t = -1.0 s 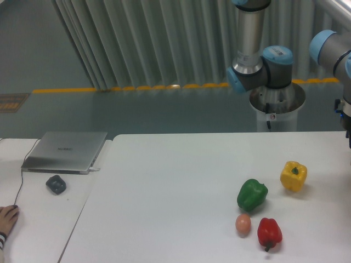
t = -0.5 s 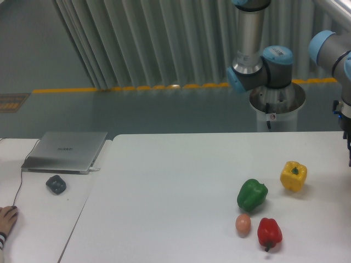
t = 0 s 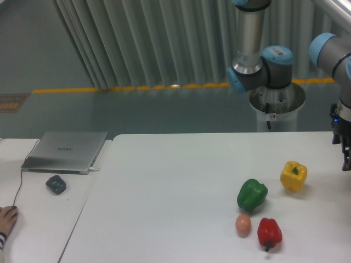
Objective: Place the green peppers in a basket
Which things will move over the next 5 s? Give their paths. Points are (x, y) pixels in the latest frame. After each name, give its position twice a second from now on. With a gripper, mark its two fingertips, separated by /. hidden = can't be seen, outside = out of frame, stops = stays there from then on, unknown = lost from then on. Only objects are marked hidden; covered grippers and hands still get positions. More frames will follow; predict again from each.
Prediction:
green bell pepper: (252, 195) (252, 195) (252, 195) (252, 195) (252, 195) (252, 195) (252, 195) (252, 195) (253, 196) (258, 191) (277, 179)
gripper: (344, 168)/(333, 145) (338, 171)/(320, 150) (322, 173)/(297, 155) (290, 177)/(262, 162) (272, 191)/(247, 178) (265, 197)/(242, 184) (263, 202)/(241, 187) (264, 204)/(242, 189) (260, 202)/(249, 194) (263, 195)/(255, 190) (279, 182)/(270, 176)

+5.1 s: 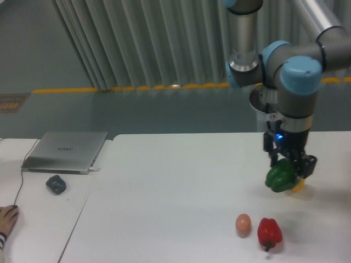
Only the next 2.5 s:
green bell pepper: (282, 176) (324, 172) (350, 168) hidden hidden hidden
gripper: (286, 178)/(277, 172) (328, 175)/(320, 168) outside outside outside outside

